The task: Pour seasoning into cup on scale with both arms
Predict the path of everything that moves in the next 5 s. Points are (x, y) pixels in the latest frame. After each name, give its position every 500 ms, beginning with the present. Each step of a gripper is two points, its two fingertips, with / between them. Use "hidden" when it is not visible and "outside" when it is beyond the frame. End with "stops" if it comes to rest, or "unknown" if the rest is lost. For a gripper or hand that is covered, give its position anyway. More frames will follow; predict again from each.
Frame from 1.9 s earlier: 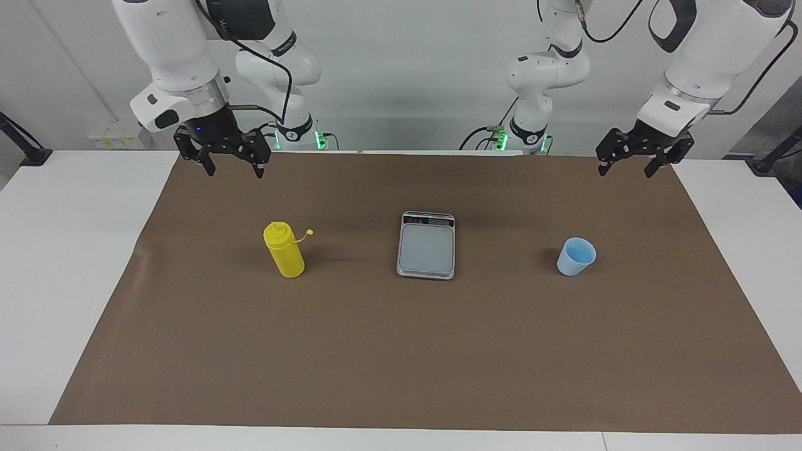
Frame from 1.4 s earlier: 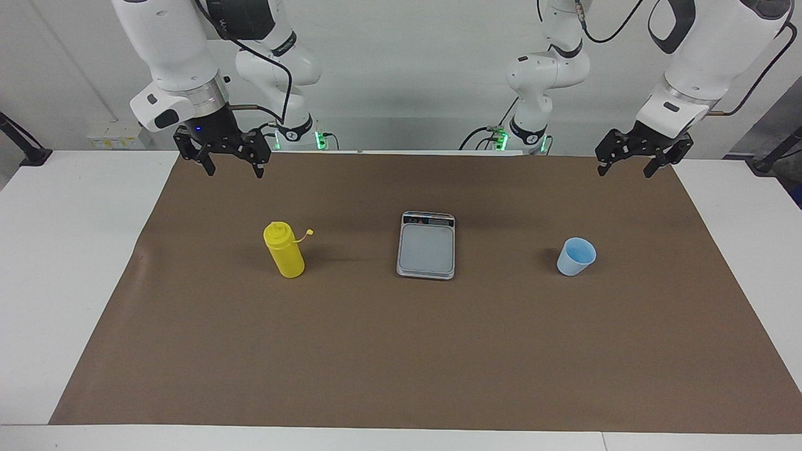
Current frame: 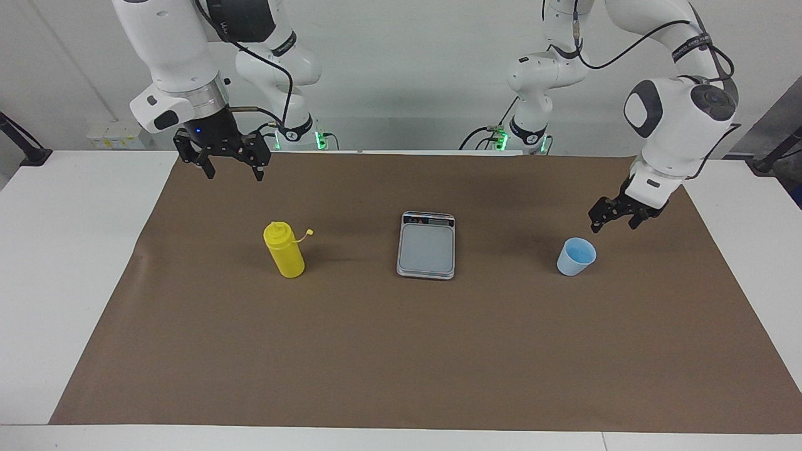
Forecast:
blue plastic cup: (576, 257) (576, 257) (576, 257) (576, 257) (582, 255) (565, 244) (503, 229) (442, 231) (432, 243) stops
robot's left gripper: (598, 230)/(633, 226) (588, 256)/(617, 247) (579, 257)/(607, 247) (580, 258)/(601, 251) (589, 256)/(590, 256) (596, 242)/(597, 242) (504, 229)/(506, 229) (451, 232)/(453, 232) (444, 244)/(445, 244) stops

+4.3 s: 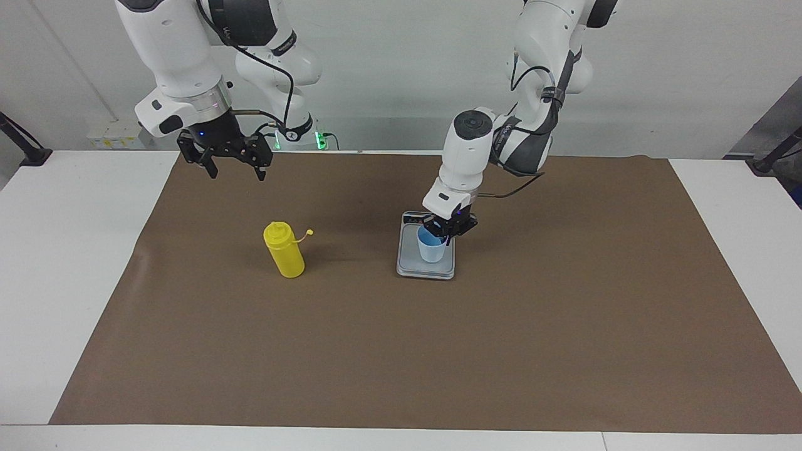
yellow squeeze bottle: (284, 251) (284, 251) (284, 251) (284, 251) (284, 251) (284, 251) (284, 251) (285, 251) (288, 251) (304, 252) (321, 250)
robot's left gripper: (444, 246)/(445, 246) (444, 248)/(446, 248) (438, 251)/(460, 249) (492, 234)/(530, 229) (563, 201)/(606, 200) (599, 185)/(643, 187) (601, 178)/(645, 181) stops
robot's right gripper: (216, 175)/(260, 177) (213, 178)/(259, 174) (205, 186)/(249, 176) (208, 201)/(251, 185) (216, 229)/(248, 202) (224, 251)/(245, 221) (242, 256)/(260, 227) (276, 263)/(293, 234) (280, 267)/(299, 239) (300, 267)/(313, 249) (320, 265)/(328, 249)

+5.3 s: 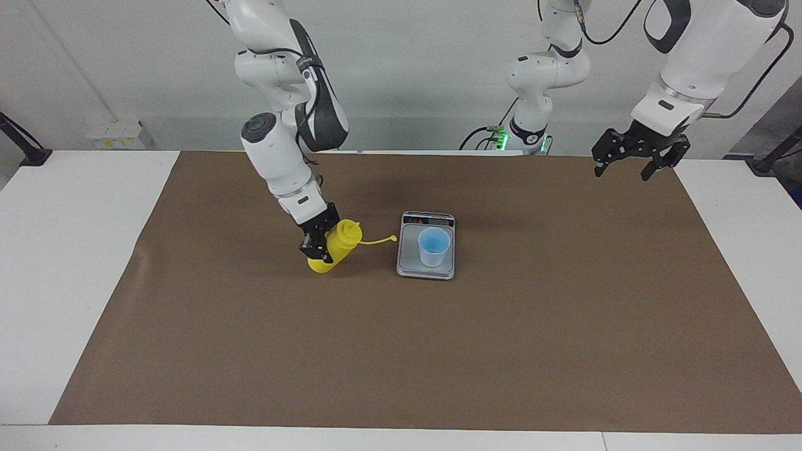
yellow squeeze bottle: (335, 247) (350, 237) (359, 236) (354, 246) (364, 246) (376, 243) (383, 239) (383, 238) (374, 236) (353, 234) (331, 234)
robot's right gripper: (332, 260)/(340, 244) (351, 249)/(356, 233) (345, 258)/(347, 243) (355, 262)/(350, 248) (367, 262)/(358, 249) (372, 254)/(363, 242) (382, 250)/(372, 240) (382, 249)/(372, 239) (374, 247)/(366, 238) (344, 245)/(348, 234) (320, 247)/(331, 231)

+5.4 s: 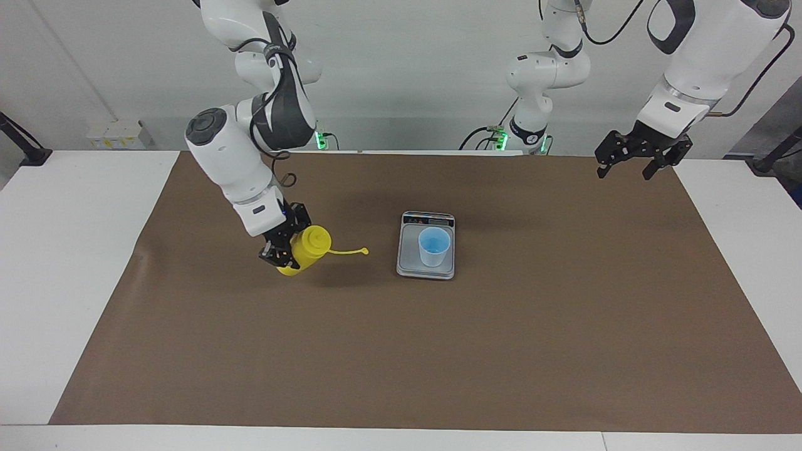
yellow squeeze bottle: (303, 251) (289, 258) stops
robot's right gripper: (296, 267)/(307, 248) (284, 276)/(295, 257) (289, 276)/(300, 260) (279, 281)/(299, 252) (262, 275)/(281, 246) (242, 261)/(263, 234) (241, 239)/(265, 211) (254, 227)/(286, 202) (238, 214)/(282, 198) (241, 198)/(286, 196) (242, 187)/(285, 188)

